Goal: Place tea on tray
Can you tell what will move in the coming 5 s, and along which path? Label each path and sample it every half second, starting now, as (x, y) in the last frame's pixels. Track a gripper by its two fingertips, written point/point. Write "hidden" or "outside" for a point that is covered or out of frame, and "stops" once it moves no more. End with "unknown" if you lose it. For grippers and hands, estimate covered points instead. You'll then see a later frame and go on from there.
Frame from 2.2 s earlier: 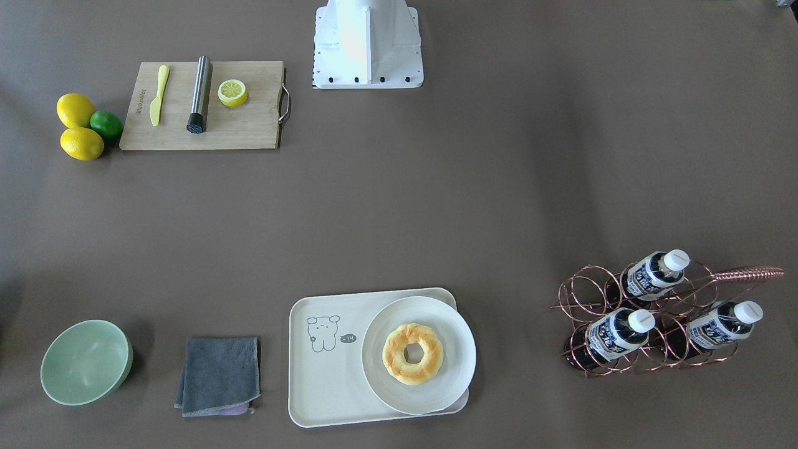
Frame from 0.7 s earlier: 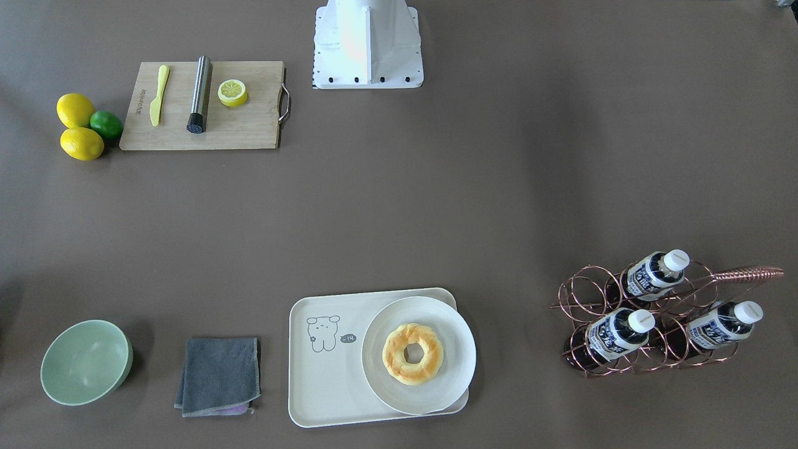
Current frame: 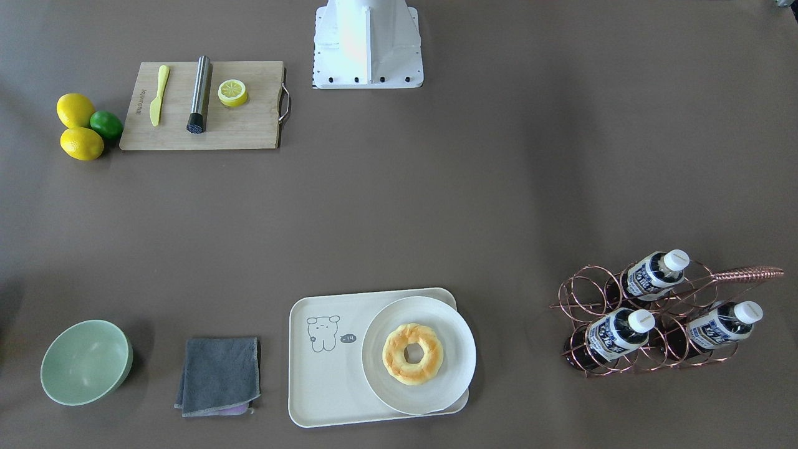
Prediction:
robot's left gripper: outside outside outside outside outside outside outside outside outside outside/(797, 125) (780, 164)/(723, 158)

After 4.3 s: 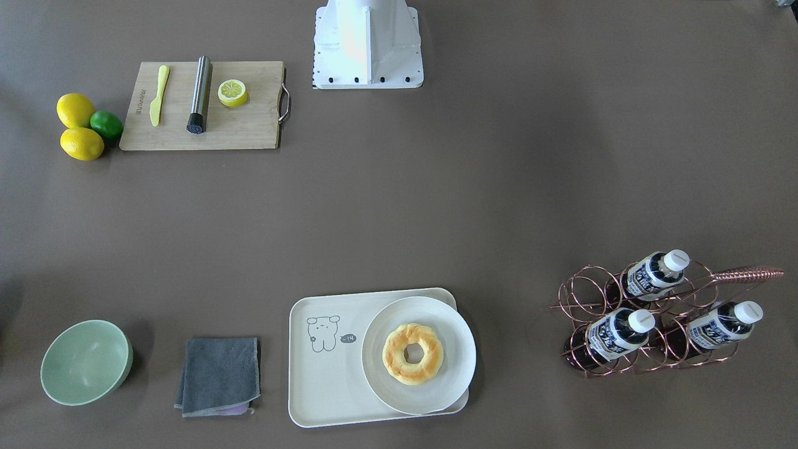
dark tea bottle with white cap: (645, 278) (645, 278) (645, 278) (645, 278) (645, 278) (645, 278) (645, 278) (645, 278) (646, 278) (652, 269) (663, 255)
robot's left gripper: outside outside/(746, 145) (753, 201)/(695, 194) (721, 236)/(665, 231) (712, 249)/(657, 245) (702, 258)/(650, 254) (694, 259)/(650, 255) (681, 260)/(657, 258) (678, 259)/(659, 258) (700, 253)/(680, 251) (720, 235)/(699, 234)

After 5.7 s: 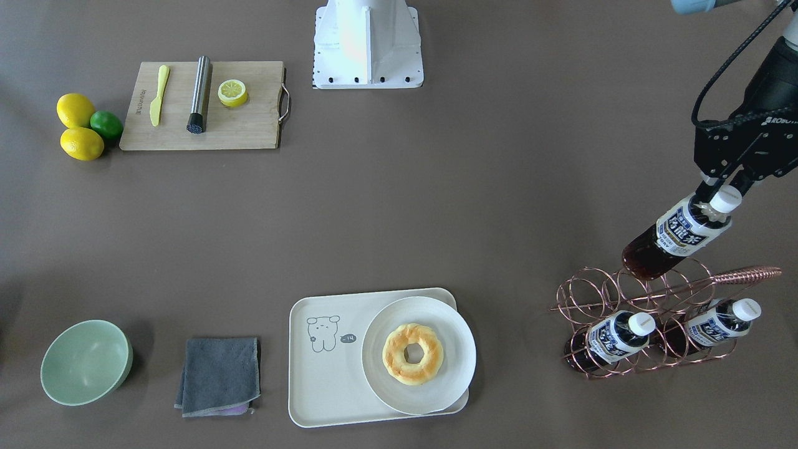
dark tea bottle with white cap: (677, 236) (591, 222) (496, 194) (401, 165) (381, 158) stops
robot's left gripper: (728, 199)/(704, 199) (638, 185)/(615, 185) (485, 155)/(465, 156) (404, 130)/(386, 131) (388, 125)/(370, 126) (387, 124)/(370, 126) (388, 125)/(371, 126) (401, 120)/(359, 122) (425, 121)/(374, 122) (514, 142)/(460, 140) (596, 168)/(540, 162)
robot's right gripper: outside outside outside outside outside outside outside outside outside (33, 143)/outside (181, 103)/(134, 123)

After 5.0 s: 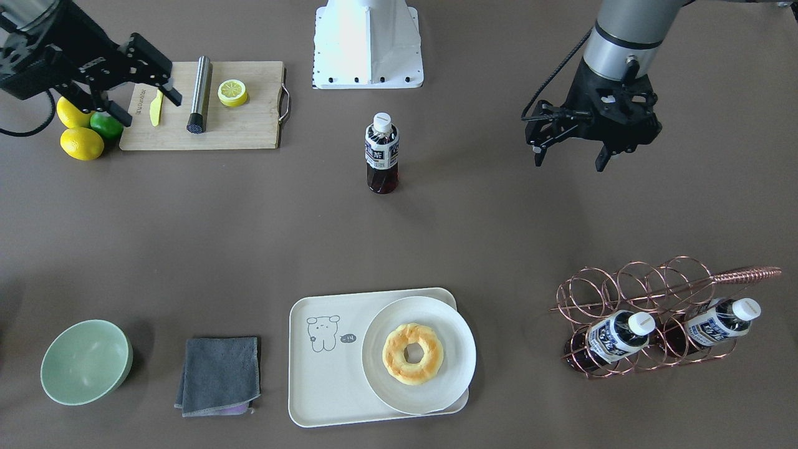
dark tea bottle with white cap: (382, 156) (382, 156) (382, 156) (382, 156) (382, 156) (382, 156) (382, 157) (370, 170) (349, 212) (326, 292) hidden
robot's left gripper: (595, 167)/(539, 162) (646, 174)/(588, 168) (692, 179)/(634, 172) (706, 183)/(651, 175) (705, 183)/(650, 174) (704, 183)/(649, 174) (704, 183)/(649, 175) (706, 183)/(651, 175) (736, 169)/(682, 161) (784, 151)/(730, 143) (791, 145)/(737, 137)
robot's right gripper: (180, 104)/(132, 123) (321, 73)/(271, 86) (380, 62)/(328, 68) (389, 90)/(339, 95) (407, 117)/(363, 123) (400, 123)/(368, 128) (392, 128)/(375, 130) (388, 132)/(370, 134) (352, 177)/(330, 180) (333, 271)/(310, 274) (318, 322)/(294, 326)

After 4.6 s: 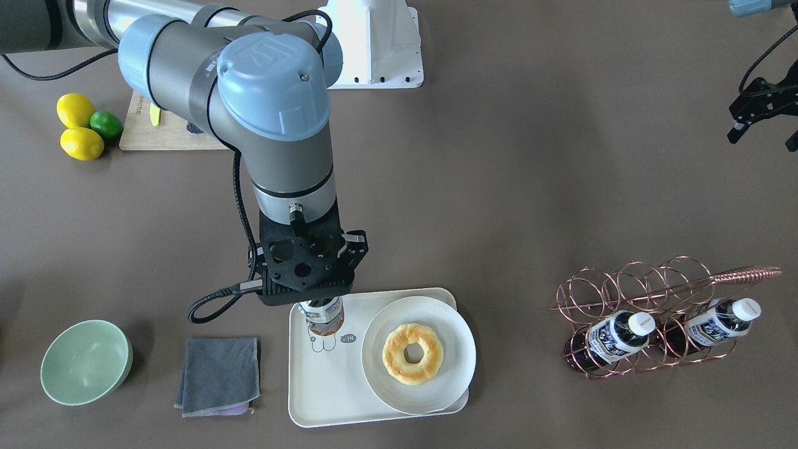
dark tea bottle with white cap: (322, 308) hidden hidden hidden (309, 353) stops
robot's left gripper: (788, 148)/(733, 141) (791, 144)/(737, 137) (791, 145)/(737, 136) (790, 146)/(736, 138) (790, 148)/(736, 140) (790, 148)/(737, 141) outside/(769, 133) outside/(788, 124) outside outside outside
robot's right gripper: (330, 284)/(307, 287) (317, 327)/(293, 331) (319, 340)/(295, 345) (321, 344)/(298, 348) (330, 342)/(290, 349) (268, 329)/(193, 343) (40, 280)/outside outside outside outside outside

